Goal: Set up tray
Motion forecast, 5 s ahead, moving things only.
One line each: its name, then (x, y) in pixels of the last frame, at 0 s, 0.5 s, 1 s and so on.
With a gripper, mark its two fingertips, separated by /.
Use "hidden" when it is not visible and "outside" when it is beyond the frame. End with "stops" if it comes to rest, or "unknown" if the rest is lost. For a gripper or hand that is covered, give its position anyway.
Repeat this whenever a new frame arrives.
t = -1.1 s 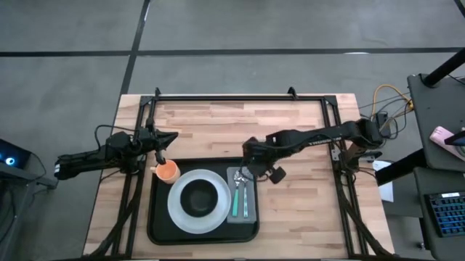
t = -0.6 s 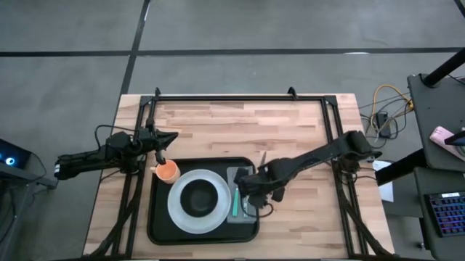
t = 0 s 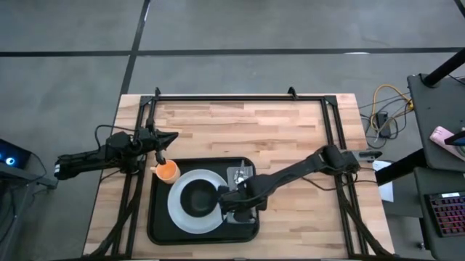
robot's left gripper: (178, 134)/(178, 134) (178, 134)/(178, 134) (178, 134)/(178, 134) (178, 134)/(178, 134) (178, 134)/(178, 134) (178, 134)/(178, 134) (179, 136)/(179, 136) (181, 140)/(181, 140) (183, 145)/(183, 145) stops
robot's right gripper: (236, 201)/(236, 201) (241, 201)/(240, 201) (241, 204)/(238, 204) (229, 202)/(226, 198) (214, 180)/(214, 180) (264, 158)/(264, 158) (295, 136)/(295, 136) (298, 140)/(298, 140) (293, 145)/(293, 145) stops

